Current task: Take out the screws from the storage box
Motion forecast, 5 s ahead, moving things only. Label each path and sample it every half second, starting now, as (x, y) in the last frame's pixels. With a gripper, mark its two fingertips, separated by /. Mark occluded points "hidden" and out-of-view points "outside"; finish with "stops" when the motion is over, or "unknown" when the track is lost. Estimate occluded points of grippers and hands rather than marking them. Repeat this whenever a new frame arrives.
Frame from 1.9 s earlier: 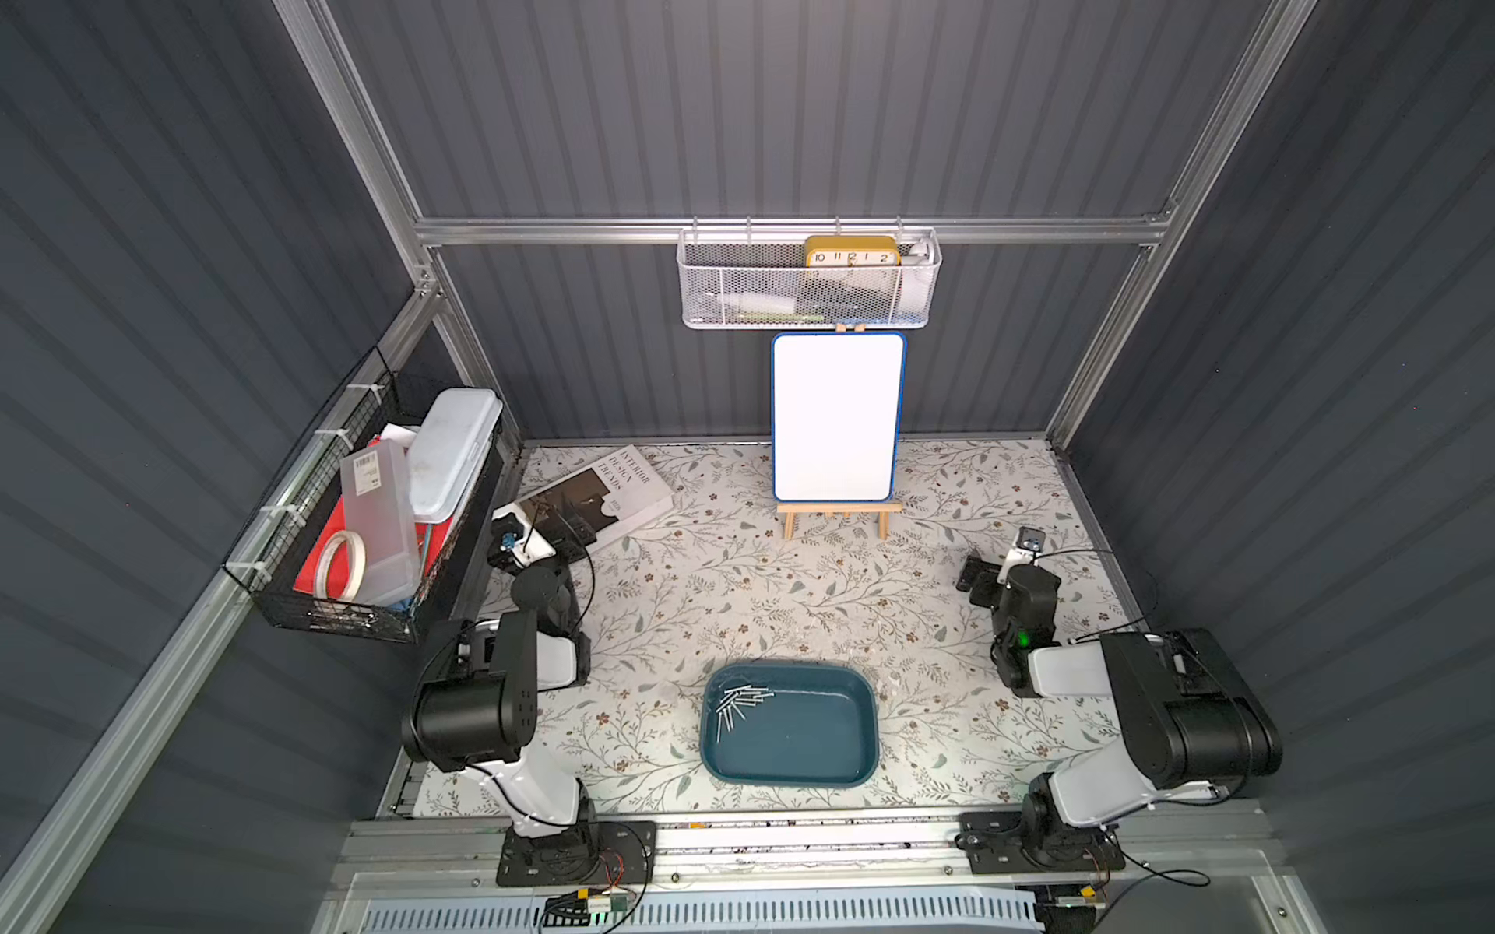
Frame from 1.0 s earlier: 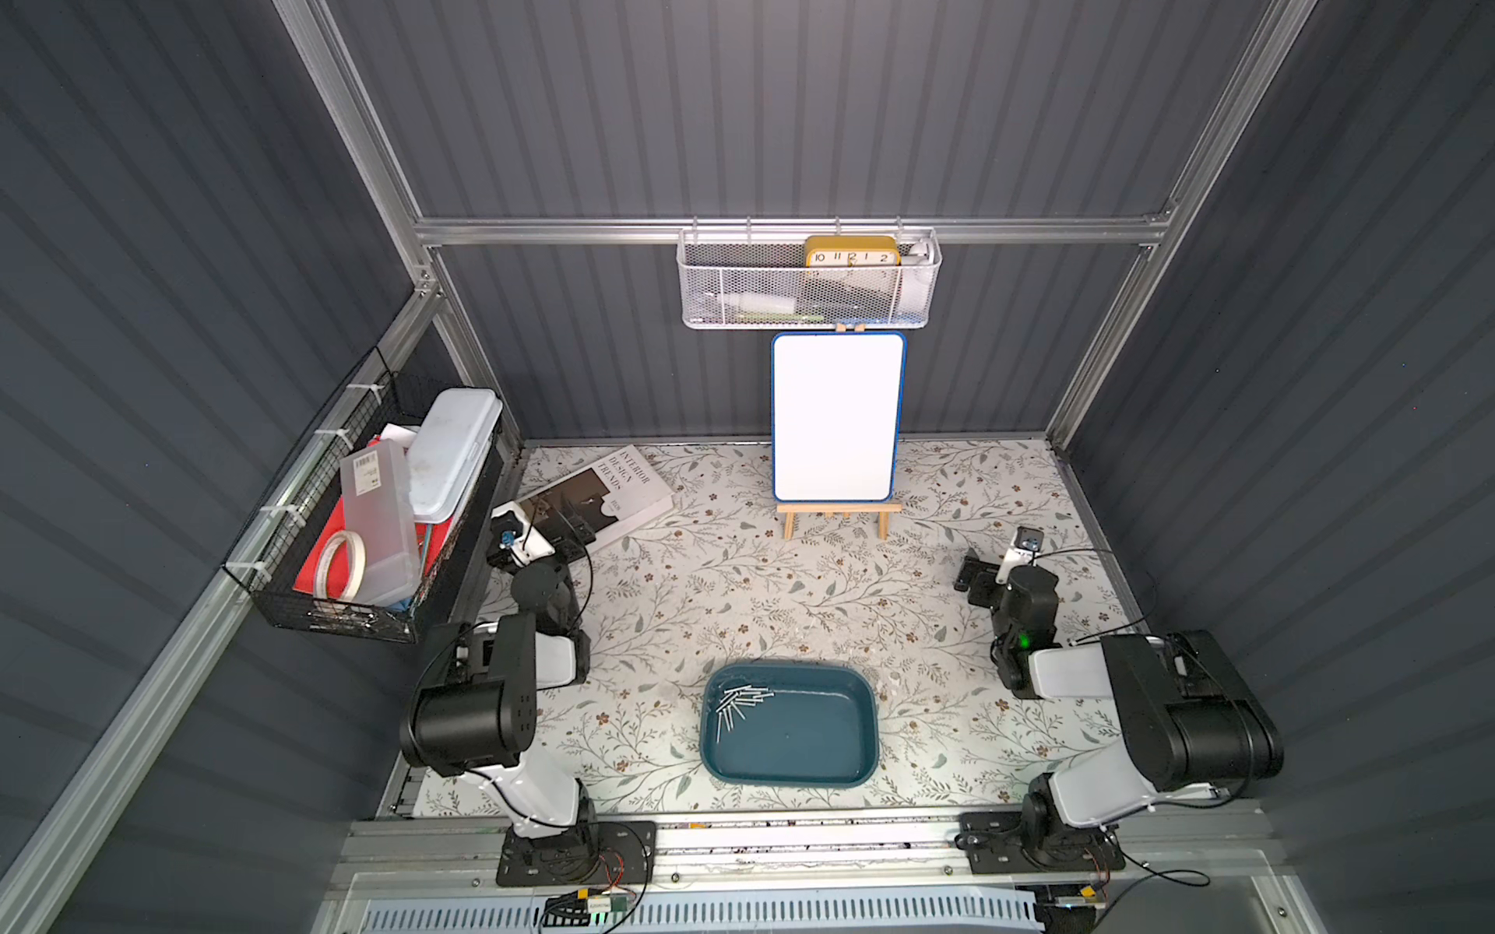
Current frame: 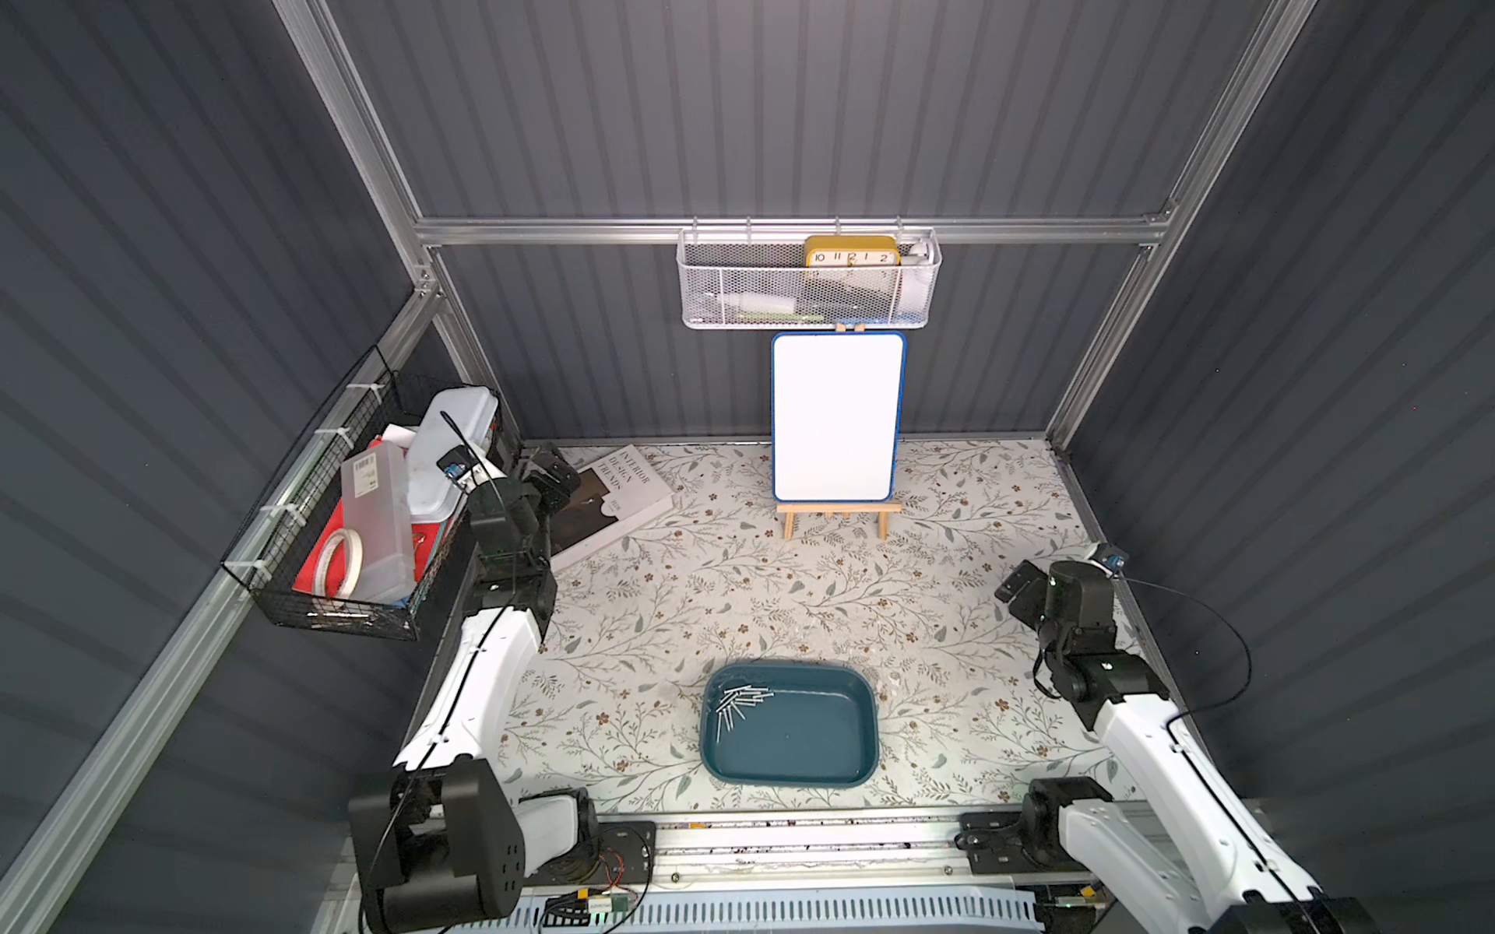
teal storage box: (790, 722) (790, 722) (790, 722) (790, 722) (790, 721) (794, 716) (798, 695) (792, 662) (790, 647) stops
silver screw: (743, 698) (743, 698) (743, 698) (743, 698) (743, 698) (745, 695) (745, 688) (740, 655) (738, 642) stops
silver screw: (755, 696) (755, 696) (755, 696) (755, 696) (755, 696) (757, 693) (755, 684) (752, 653) (750, 640) stops
silver screw: (762, 691) (762, 691) (762, 691) (762, 691) (762, 691) (764, 688) (762, 677) (757, 646) (757, 630) stops
robot's left gripper: (502, 477)/(552, 442) (555, 473)/(604, 452) (642, 523)/(686, 509) (688, 568)/(730, 554) (705, 603)/(747, 588) (701, 609)/(742, 593) (695, 613)/(736, 594) (693, 616)/(734, 595) (687, 619)/(728, 595) (681, 621)/(720, 591) (676, 629)/(710, 595)
robot's right gripper: (1024, 572)/(1081, 607) (991, 578)/(1048, 604) (909, 629)/(961, 634) (864, 686)/(919, 680) (841, 690)/(887, 685) (840, 668)/(878, 665) (834, 637)/(864, 637) (840, 615)/(862, 619) (831, 599)/(866, 606) (817, 607)/(845, 593) (761, 644)/(776, 627)

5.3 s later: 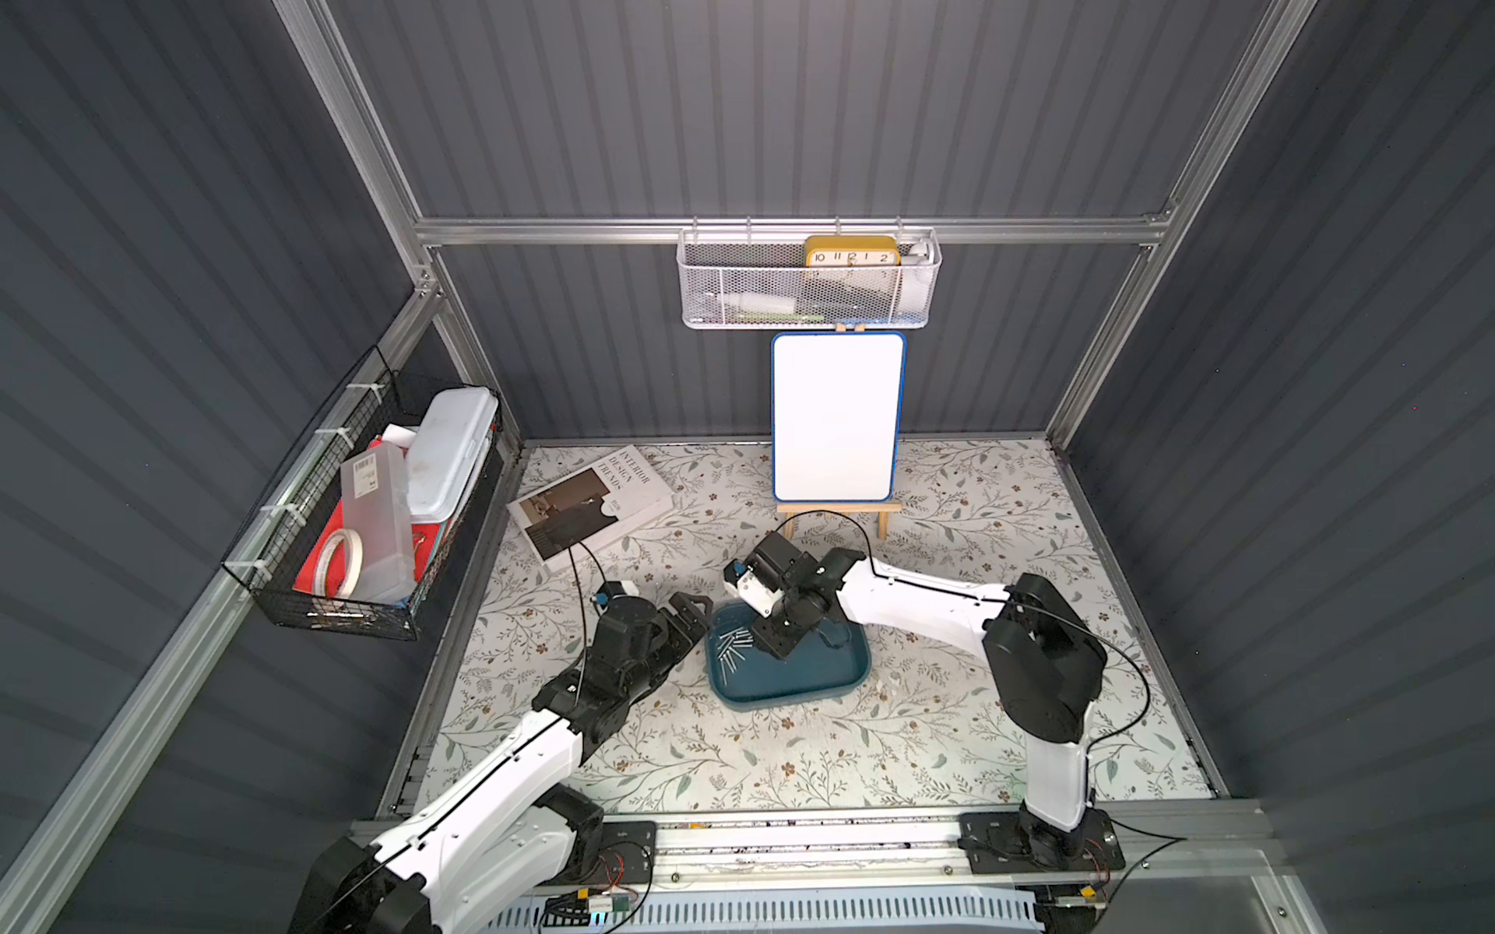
robot's left gripper: (674, 635)/(706, 600) (672, 639)/(703, 603) (671, 638)/(702, 603) (671, 642)/(701, 606) (670, 643)/(701, 606) (666, 646)/(697, 609) (652, 642)/(679, 603) (640, 651)/(665, 611) stops

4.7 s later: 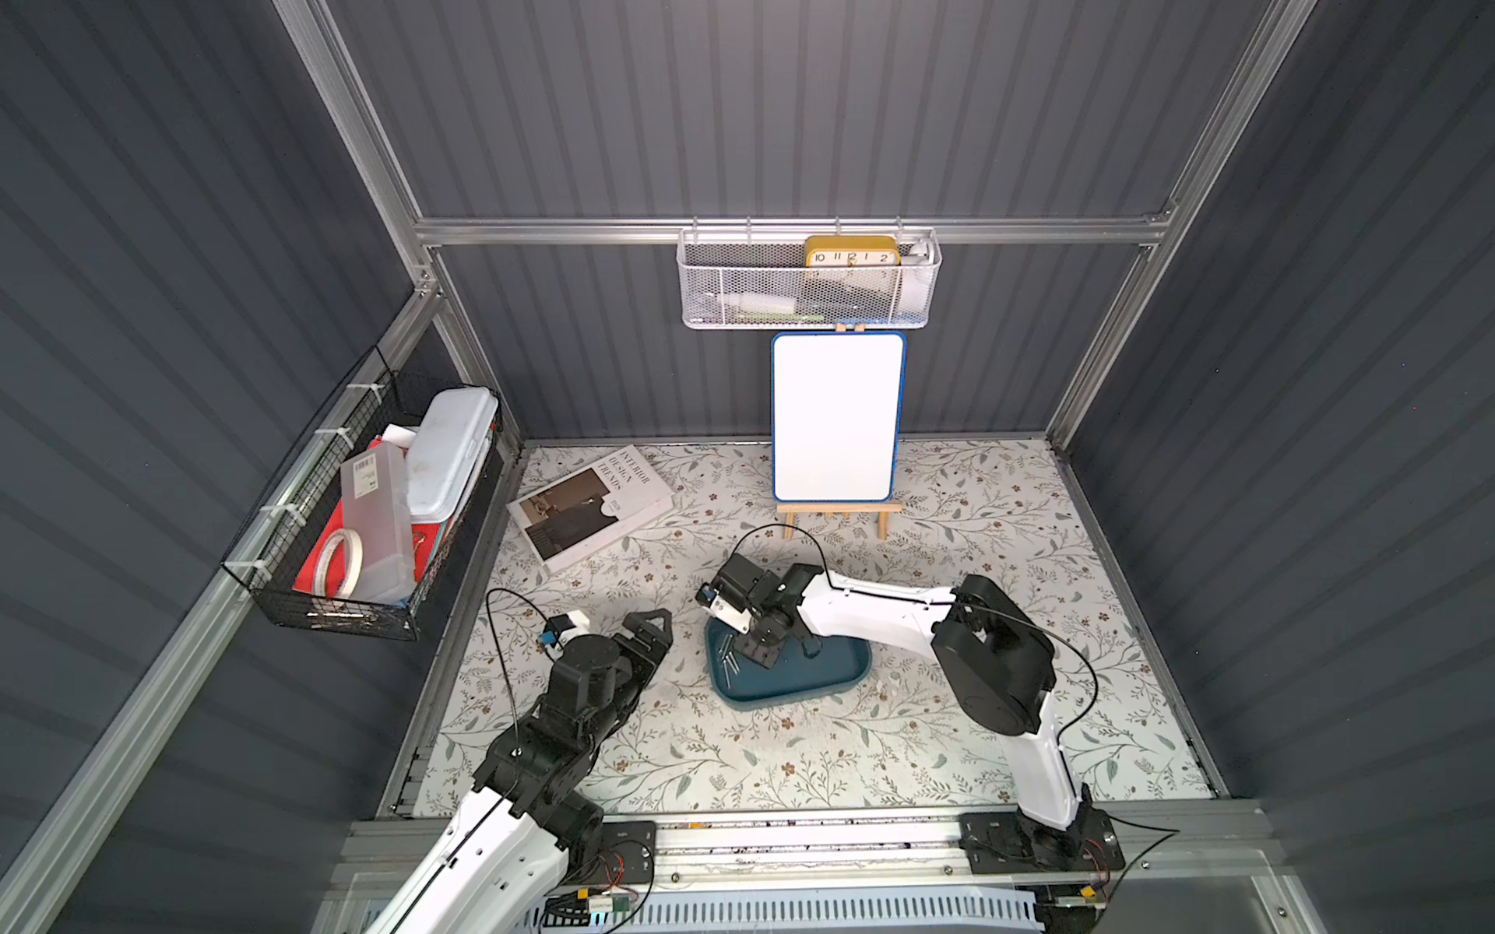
robot's left gripper: (639, 654)/(664, 612) (641, 656)/(667, 613) (640, 651)/(666, 610) (642, 646)/(671, 606) (658, 635)/(687, 597) (670, 632)/(702, 595) (674, 625)/(707, 589) (675, 625)/(710, 591) (675, 632)/(712, 600) (675, 623)/(710, 590) (663, 625)/(694, 588)
robot's right gripper: (755, 635)/(756, 631) (759, 637)/(760, 635) (763, 637)/(764, 635) (771, 628)/(772, 626) (796, 623)/(798, 622) (888, 579)/(890, 579) (900, 622)/(902, 622) (902, 629)/(905, 629) (894, 609)/(909, 608) (865, 572)/(884, 565) (773, 643)/(784, 630)

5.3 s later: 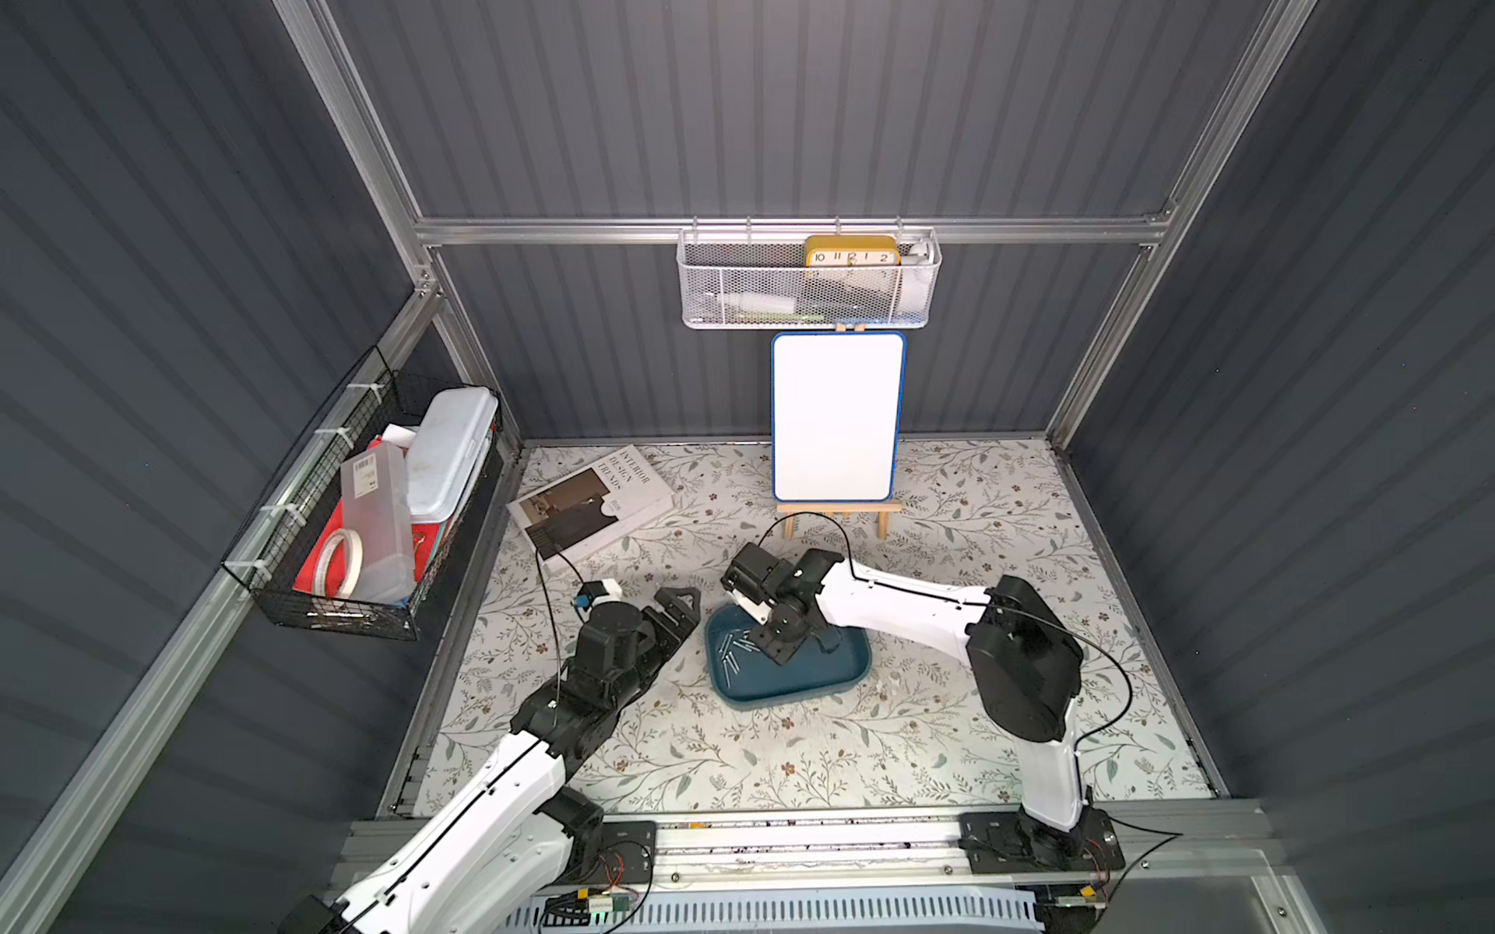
robot's right gripper: (771, 641)/(781, 628) (763, 641)/(773, 629) (764, 639)/(773, 628) (763, 639)/(768, 632) (766, 643)/(769, 640) (765, 637)/(768, 634) (774, 624)/(777, 621) (795, 613)/(798, 610) (853, 595)/(857, 594) (918, 622)/(923, 622) (917, 626)/(921, 626)

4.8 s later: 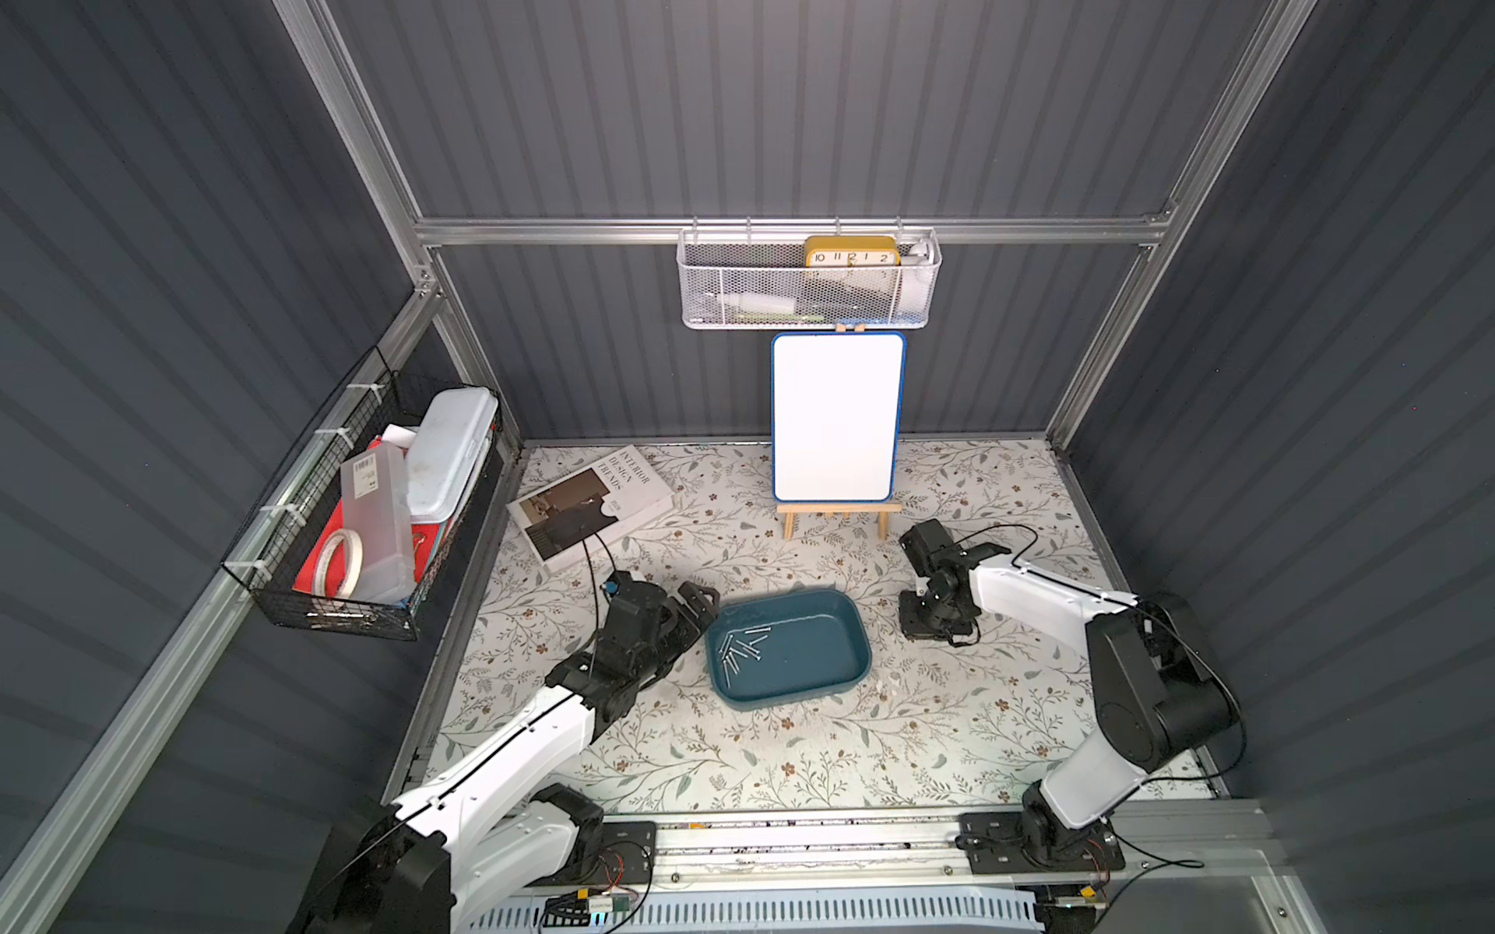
robot's right gripper: (919, 628)/(923, 628) (912, 620)/(917, 620) (908, 621)/(919, 621) (904, 592)/(921, 591) (791, 629)/(811, 613) (756, 631)/(775, 612) (759, 647)/(774, 624) (756, 644)/(769, 622) (756, 635)/(763, 626) (770, 636)/(773, 633) (771, 632)/(773, 630)

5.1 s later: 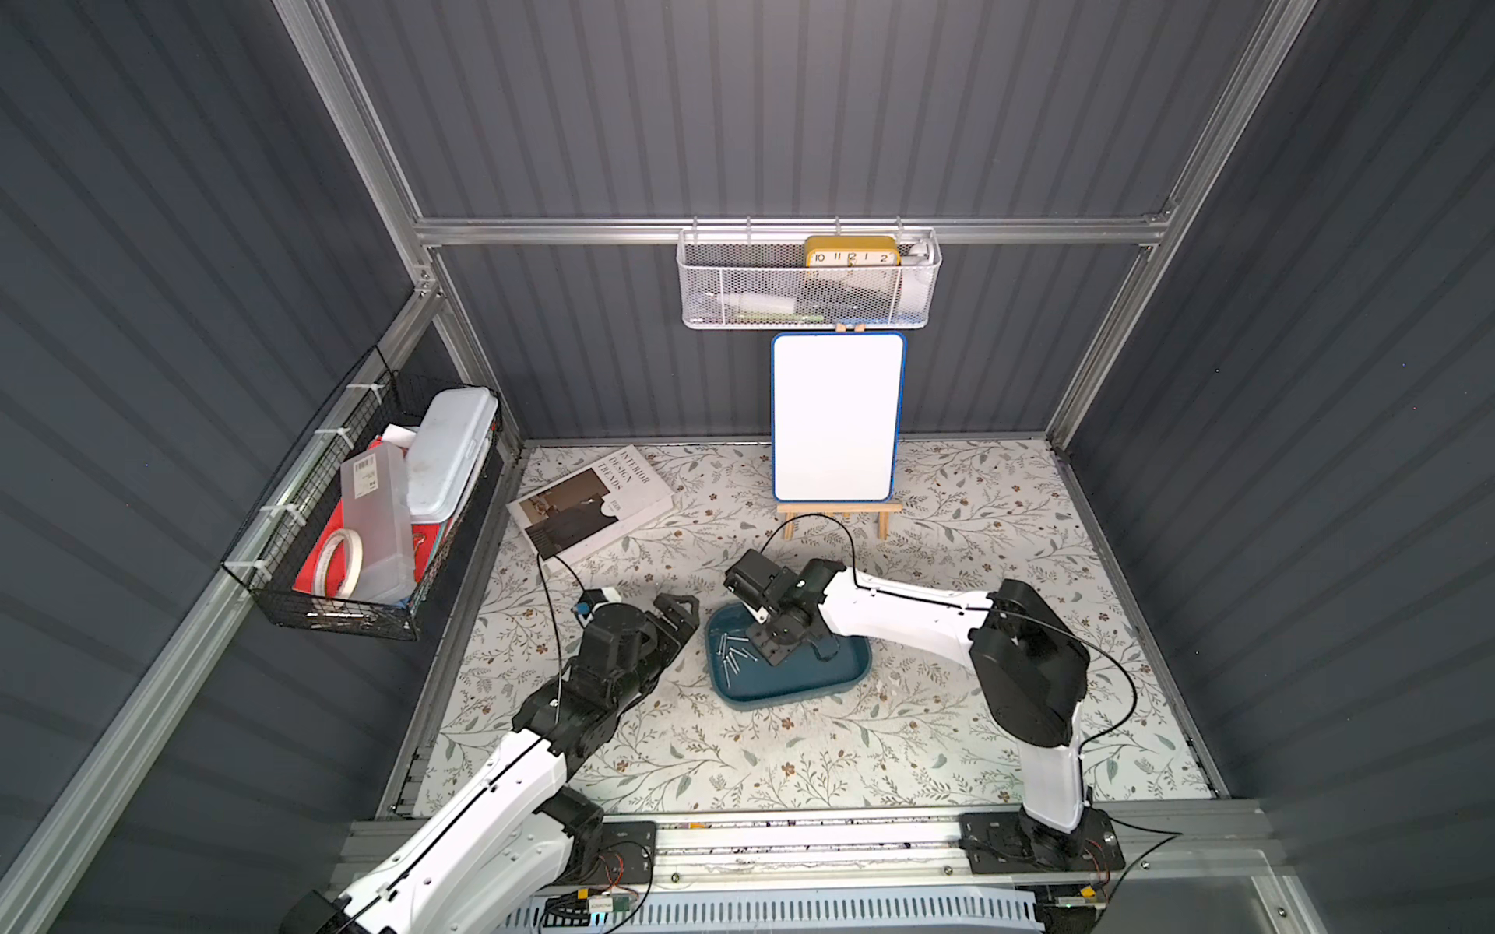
robot's left gripper: (662, 639)/(692, 599) (670, 632)/(700, 593) (684, 626)/(713, 588) (685, 620)/(715, 583) (685, 618)/(714, 582) (685, 619)/(715, 583) (685, 621)/(715, 585) (683, 626)/(713, 590) (673, 621)/(706, 584) (668, 603)/(704, 566) (651, 595)/(682, 555)
robot's right gripper: (772, 632)/(774, 630) (785, 626)/(787, 624) (843, 602)/(845, 601) (905, 602)/(907, 601) (909, 622)/(912, 622) (907, 628)/(910, 627) (887, 625)/(890, 624) (889, 628)/(899, 626) (896, 581)/(909, 579) (903, 560)/(923, 556) (822, 591)/(845, 577)

